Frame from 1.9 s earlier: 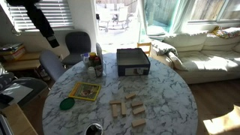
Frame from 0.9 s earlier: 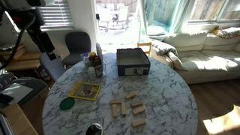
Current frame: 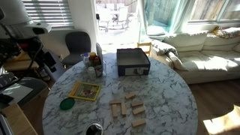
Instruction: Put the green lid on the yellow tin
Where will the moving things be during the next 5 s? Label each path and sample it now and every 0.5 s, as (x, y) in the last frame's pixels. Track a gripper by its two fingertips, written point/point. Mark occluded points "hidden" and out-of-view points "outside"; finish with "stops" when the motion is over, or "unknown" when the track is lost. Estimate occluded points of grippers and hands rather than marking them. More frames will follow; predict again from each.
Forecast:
green round lid: (67, 104) (67, 104) (67, 104) (67, 104) (67, 104) (69, 104) (71, 104) (73, 102) (75, 100) (82, 99) (94, 106)
gripper: (55, 72)/(45, 67) (60, 88)/(47, 85) (64, 100)/(50, 98) (71, 98)/(58, 97) (79, 101)/(66, 99) (79, 104)/(71, 103) (77, 104)/(77, 104) (78, 103)/(78, 103) (83, 100)/(83, 100) (89, 98)/(89, 98) (103, 107)/(103, 106)

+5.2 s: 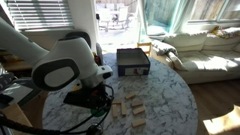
green round lid: (99, 110) (101, 122) (101, 124) (100, 130) hidden hidden hidden hidden hidden hidden hidden
gripper: (107, 111)/(107, 111) (111, 120)/(110, 120) (111, 121)/(110, 121) (111, 128)/(110, 128) (108, 130)/(108, 130) (107, 132)/(107, 132) (106, 133)/(106, 133) (106, 133)/(106, 133) (105, 133)/(105, 133) stops

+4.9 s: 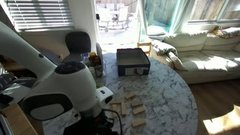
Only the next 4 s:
gripper: (104, 133)/(104, 133) outside (103, 133)/(102, 133) (104, 132)/(103, 132) (106, 132)/(101, 132) (113, 126)/(98, 126) (120, 107)/(101, 110) (119, 98)/(99, 102) (104, 107)/(83, 103)

